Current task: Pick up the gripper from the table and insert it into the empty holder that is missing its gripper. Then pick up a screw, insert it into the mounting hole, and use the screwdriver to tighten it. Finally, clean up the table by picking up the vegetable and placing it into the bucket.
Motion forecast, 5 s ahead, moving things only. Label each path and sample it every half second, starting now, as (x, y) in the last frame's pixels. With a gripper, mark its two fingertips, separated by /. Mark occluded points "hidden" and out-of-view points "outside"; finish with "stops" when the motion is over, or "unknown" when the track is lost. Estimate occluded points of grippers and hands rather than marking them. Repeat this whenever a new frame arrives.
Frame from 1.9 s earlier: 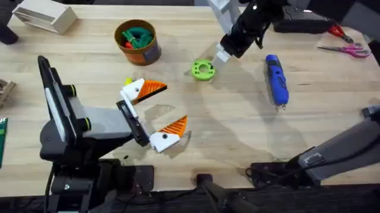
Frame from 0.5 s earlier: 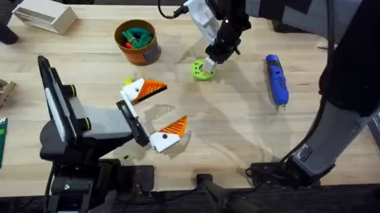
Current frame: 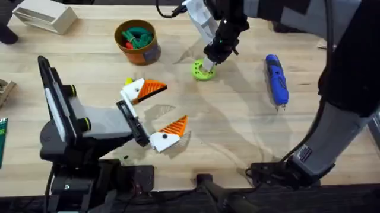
small black screw: (211, 72) (211, 72) (211, 72) (215, 54) (219, 40) hidden hidden hidden hidden hidden hidden
right gripper: (208, 70)/(211, 73) (210, 70)/(211, 72) (210, 70)/(211, 71) (214, 51)/(216, 53) (211, 37)/(213, 39) (176, 41)/(178, 43) (147, 84)/(148, 85) (142, 85)/(144, 86) (139, 86)/(141, 87) stops

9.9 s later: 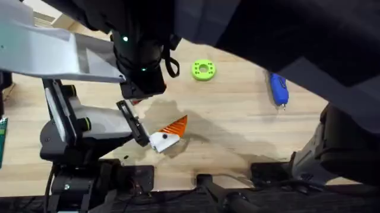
small black screw: hidden hidden hidden hidden (137, 89) (137, 89) (137, 89) (137, 89) (144, 102) (146, 105) (146, 105)
left gripper: (167, 87)/(187, 115) (167, 87)/(187, 116) (167, 88)/(188, 116) (167, 87)/(187, 116) (167, 87)/(187, 115) (167, 87)/(187, 115) (167, 87)/(187, 115) (167, 87)/(187, 115) (174, 96)/(179, 104) (176, 99)/(177, 101) (176, 99)/(177, 101)
right gripper: (137, 89)/(138, 90) (137, 85)/(139, 95) (137, 82)/(140, 100) (154, 52)/(145, 78) (177, 31)/(164, 61) (226, 43)/(236, 59) (274, 56)/(309, 58) (282, 58)/(323, 59) (281, 58)/(323, 60) (277, 61)/(318, 62) (271, 64)/(311, 64)

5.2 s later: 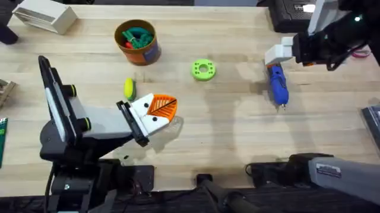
blue electric screwdriver: (277, 81) (277, 81) (277, 81) (277, 81) (277, 81) (278, 74) (280, 57) (282, 40) (265, 27) (234, 16) (203, 5)
right gripper: (267, 67)/(303, 65) (264, 73)/(296, 71) (258, 78)/(287, 75) (259, 78)/(288, 76) (260, 78)/(287, 77) (263, 71)/(285, 71) (268, 54)/(287, 53) (273, 36)/(288, 36) outside outside outside

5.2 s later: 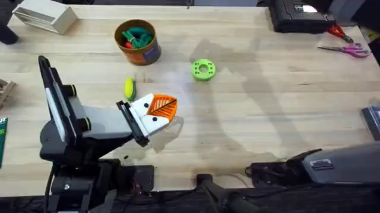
blue electric screwdriver: (191, 1) (180, 4) (164, 13) (147, 24) (139, 33) (131, 41) (126, 47) (125, 47) (125, 48) stops
right gripper: outside outside outside (140, 6)/(142, 9) (133, 19)/(133, 30) (127, 33)/(124, 50) (123, 42)/(118, 63) (123, 43)/(119, 64) (123, 45)/(119, 65) stops

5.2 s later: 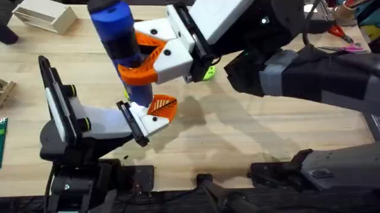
small black screw: (146, 105) (146, 105) (146, 105) (146, 105) (147, 105) (147, 105) (147, 105) (147, 105) (147, 105) (143, 99) (137, 90)
blue electric screwdriver: (123, 51) (123, 51) (123, 51) (123, 51) (126, 42) (183, 13) (214, 24) (235, 48) (247, 61) stops
left gripper: (176, 99)/(177, 101) (176, 99)/(177, 101) (176, 99)/(177, 101) (176, 99)/(177, 101) (176, 99)/(177, 101) (176, 99)/(177, 101) (176, 99)/(177, 101) (176, 99)/(177, 101) (176, 99)/(177, 101) (173, 94)/(181, 107) (167, 86)/(188, 116)
right gripper: (122, 47)/(118, 67) (122, 47)/(118, 67) (122, 47)/(118, 67) (122, 47)/(118, 67) (123, 38)/(119, 59) outside outside outside (240, 52)/(237, 72) (240, 32)/(235, 60) (237, 9)/(232, 33)

